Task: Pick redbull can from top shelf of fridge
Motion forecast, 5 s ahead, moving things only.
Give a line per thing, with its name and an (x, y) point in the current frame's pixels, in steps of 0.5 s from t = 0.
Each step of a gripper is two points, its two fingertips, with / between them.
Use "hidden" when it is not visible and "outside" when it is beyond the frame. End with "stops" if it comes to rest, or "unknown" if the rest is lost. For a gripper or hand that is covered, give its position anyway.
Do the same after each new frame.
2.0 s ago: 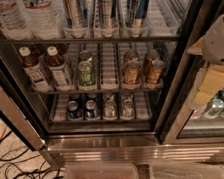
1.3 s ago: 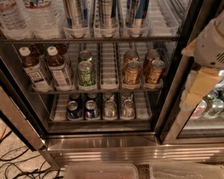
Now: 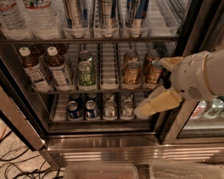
robot gripper with yellow fingers: (137, 113)/(160, 61) (121, 106)/(154, 60) (106, 100)/(142, 57) (104, 101)/(146, 61) (102, 103)/(149, 65) (112, 82)/(166, 54) (114, 81)/(169, 55) (111, 72)/(166, 47) (108, 60)/(163, 37) (102, 63)/(155, 38) (97, 65)/(147, 40)

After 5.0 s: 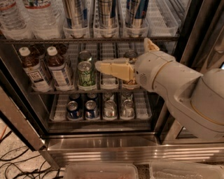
robot gripper with yellow fingers: (97, 65)/(147, 40) (96, 55)/(149, 30) (97, 55)/(152, 28) (96, 55)/(151, 28) (97, 50)/(152, 24) (94, 42)/(148, 20) (97, 37)/(143, 20) (109, 31)/(127, 23) (117, 28)/(120, 26) (113, 29)/(124, 24) (111, 30)/(126, 23)

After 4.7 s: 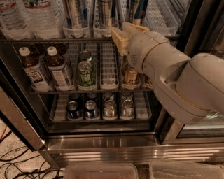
robot gripper with yellow fingers: (113, 29)/(124, 24) (109, 31)/(127, 23) (104, 34)/(132, 21) (99, 36)/(134, 21) (98, 35)/(129, 20) (95, 31)/(126, 17) (94, 28)/(125, 16) (94, 26)/(123, 15) (92, 25)/(120, 13) (90, 25)/(118, 11) (89, 24)/(117, 11)

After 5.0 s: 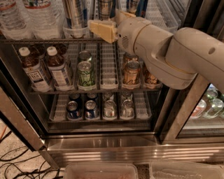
silver and blue Red Bull can: (107, 14) (107, 13) (107, 13) (107, 12) (106, 12) (106, 11) (105, 8) (103, 5) (101, 3) (99, 2) (99, 2)
robot gripper with yellow fingers: (89, 24)/(117, 11) (89, 23)/(117, 10) (90, 22)/(117, 10) (96, 18)/(117, 11) (96, 18)/(117, 11) (95, 18)/(116, 10) (93, 15)/(115, 6) (92, 12)/(114, 3) (89, 10)/(112, 1) (87, 8)/(110, 0) (86, 9)/(110, 0)

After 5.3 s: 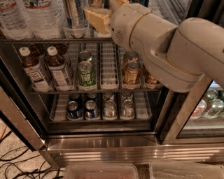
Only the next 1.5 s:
silver and blue Red Bull can: (99, 2) (101, 10) (105, 18) (111, 29)
robot gripper with yellow fingers: (86, 10)/(111, 0) (88, 20)/(114, 8) (92, 29)/(118, 18) (98, 42)/(124, 30)

